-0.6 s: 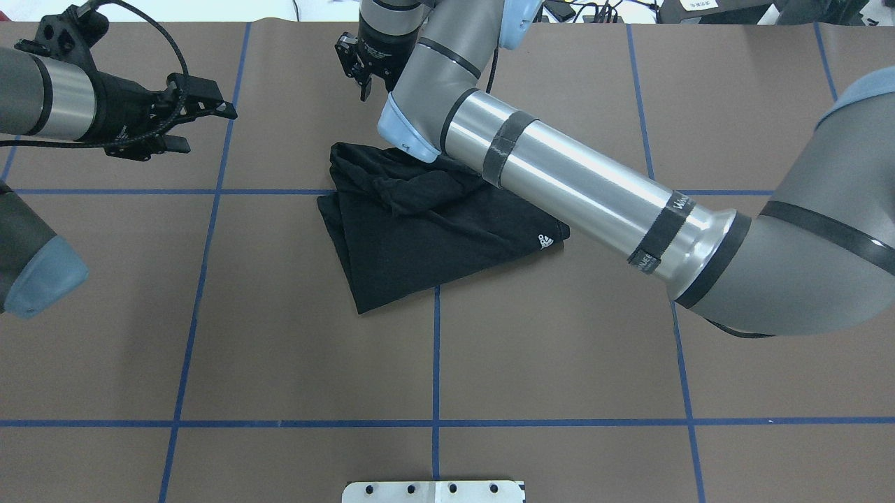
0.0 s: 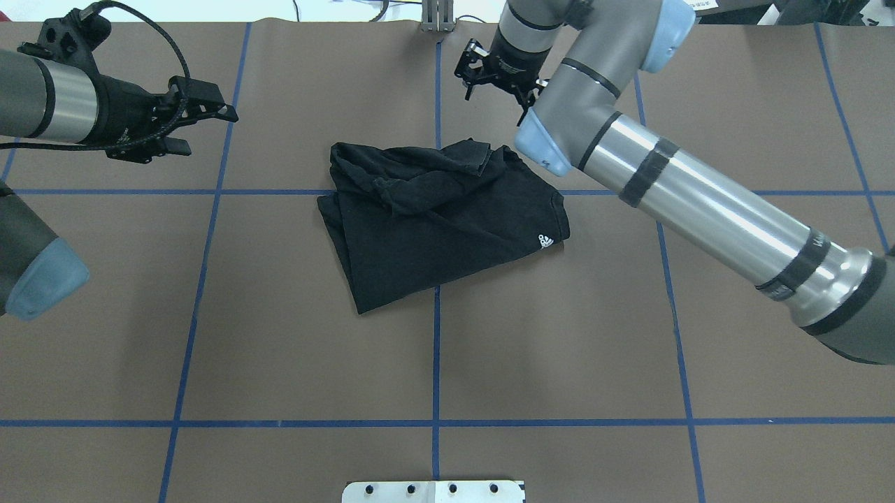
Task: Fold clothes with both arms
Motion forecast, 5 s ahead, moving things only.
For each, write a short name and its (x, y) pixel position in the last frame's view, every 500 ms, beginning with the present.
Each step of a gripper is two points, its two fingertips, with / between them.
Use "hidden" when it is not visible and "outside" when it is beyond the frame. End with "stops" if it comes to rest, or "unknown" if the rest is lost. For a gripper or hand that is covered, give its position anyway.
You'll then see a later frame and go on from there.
robot's left gripper: (191, 146)/(234, 115) (186, 145)/(231, 120) (133, 164)/(183, 159) (7, 160)/(57, 184) outside outside outside outside outside outside outside
robot's right gripper: (468, 99)/(515, 123) (610, 117)/(660, 133) (709, 157)/(764, 167) (842, 185)/outside outside outside outside outside outside outside outside

